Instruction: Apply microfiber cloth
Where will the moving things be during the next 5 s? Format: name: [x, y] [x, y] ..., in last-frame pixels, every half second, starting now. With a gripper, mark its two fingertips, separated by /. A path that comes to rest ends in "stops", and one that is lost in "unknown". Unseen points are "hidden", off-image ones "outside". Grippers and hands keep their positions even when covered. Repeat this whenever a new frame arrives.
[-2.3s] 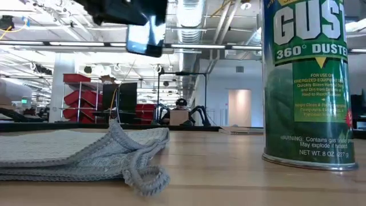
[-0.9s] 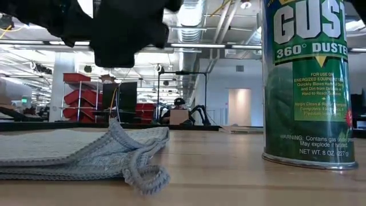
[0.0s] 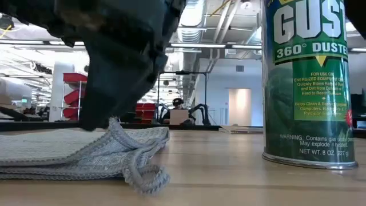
grey microfiber cloth: [85, 156] [78, 155] [81, 120] [89, 73] [97, 25] [102, 10] [107, 6] [111, 12] [117, 10] [115, 26] [115, 16]
left gripper: [113, 30]/[111, 27] [113, 29]/[111, 27] [112, 24]/[110, 21] [110, 16]/[108, 14] [109, 9]/[107, 7] [110, 5]/[108, 3] stops
right gripper: [86, 129]/[104, 126] [72, 149]/[86, 144] outside outside outside outside outside outside outside outside outside

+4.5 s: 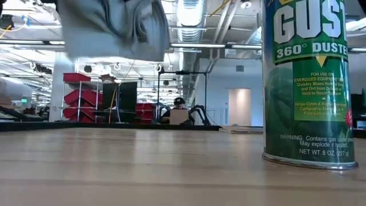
grey microfiber cloth: [114, 27] [116, 15] [113, 13] [110, 12] [110, 14] [113, 18] [167, 47] [220, 75] [273, 103] [277, 121] [283, 121]
black smartphone: hidden hidden hidden [112, 12] [112, 14] [111, 17] [111, 18] [111, 18] [112, 18] [112, 21] [114, 22]
left gripper: [110, 7]/[108, 5] [109, 5]/[106, 3] [109, 4]/[107, 3] [110, 4]/[107, 2] [109, 7]/[107, 5] [109, 11]/[106, 10] [109, 12]/[107, 10] [109, 12]/[107, 10] [109, 12]/[107, 11] [110, 18]/[108, 17] [113, 19]/[110, 18]
right gripper: outside outside outside outside outside outside outside outside [289, 90]/[295, 89] [292, 112]/[300, 110] [283, 94]/[303, 92]

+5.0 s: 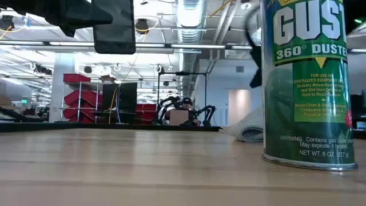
black smartphone: [114, 22] [118, 28] [117, 27] [117, 25] [119, 24] [124, 24] [129, 23] [132, 26] [134, 31] [138, 39] [140, 33]
green air duster can: [308, 84] [308, 84] [286, 83] [265, 83] [250, 82] [246, 82] [241, 82] stops
left gripper: [113, 19]/[110, 18] [118, 26]/[115, 25] [117, 25]/[114, 24] [116, 24]/[114, 22] [117, 24]/[115, 22] [121, 25]/[120, 21] [125, 27]/[124, 21] [127, 29]/[127, 23] [128, 34]/[130, 28] [132, 42]/[134, 36] [134, 37]/[136, 30]
right gripper: [283, 94]/[303, 92] outside outside outside [284, 27]/[293, 21] outside outside outside [172, 28]/[180, 29] [162, 21]/[157, 35] [159, 26]/[155, 43]

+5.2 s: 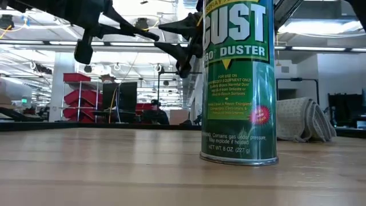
black smartphone: [140, 32] [140, 30] [140, 28] [140, 32] [140, 32] [140, 33] [139, 34] [133, 38] [147, 40] [158, 36] [161, 30]
left gripper: [134, 35]/[136, 29] [135, 33]/[136, 26] [136, 31]/[136, 24] [133, 34]/[135, 27] [133, 33]/[135, 28] [134, 35]/[136, 29] [133, 35]/[134, 29] [127, 50]/[136, 29] [131, 42]/[134, 25] [133, 35]/[131, 22] [137, 27]/[133, 18]
right gripper: [158, 26]/[154, 44] [152, 23]/[149, 41] [148, 24]/[146, 38] [136, 26]/[133, 35] [134, 26]/[132, 36] [134, 27]/[131, 37] [133, 28]/[130, 35] [137, 33]/[132, 38] [151, 38]/[148, 42] [162, 37]/[160, 40] [165, 30]/[164, 33]

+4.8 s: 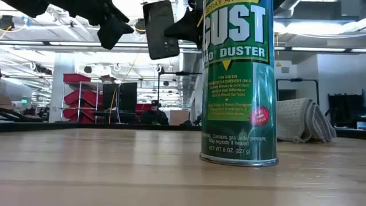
black smartphone: [161, 30] hidden hidden hidden [210, 41] [192, 69] [182, 74] [184, 71] stops
left gripper: [134, 31]/[129, 21] [142, 21]/[138, 15] [147, 15]/[143, 11] outside outside outside outside outside outside outside outside
right gripper: [165, 30]/[164, 33] outside outside [233, 15]/[232, 18] [214, 43]/[212, 46] [196, 72]/[194, 74] [187, 77]/[185, 80] stops

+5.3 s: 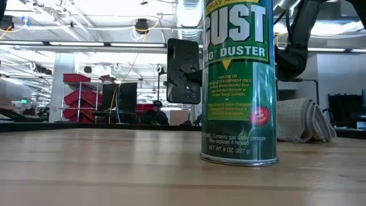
black smartphone: [184, 71] [184, 71] [193, 69] [204, 66] [205, 68] [209, 66] [214, 62] [214, 62] [213, 62] hidden hidden
right gripper: [187, 75]/[185, 77] [188, 75]/[186, 77] [197, 72]/[196, 74] [209, 69]/[207, 70] [209, 70]/[208, 71] [213, 68]/[211, 69] [218, 65]/[216, 67] [218, 65]/[216, 67] [218, 65]/[216, 67] [235, 58]/[233, 60] [240, 58]/[238, 60]

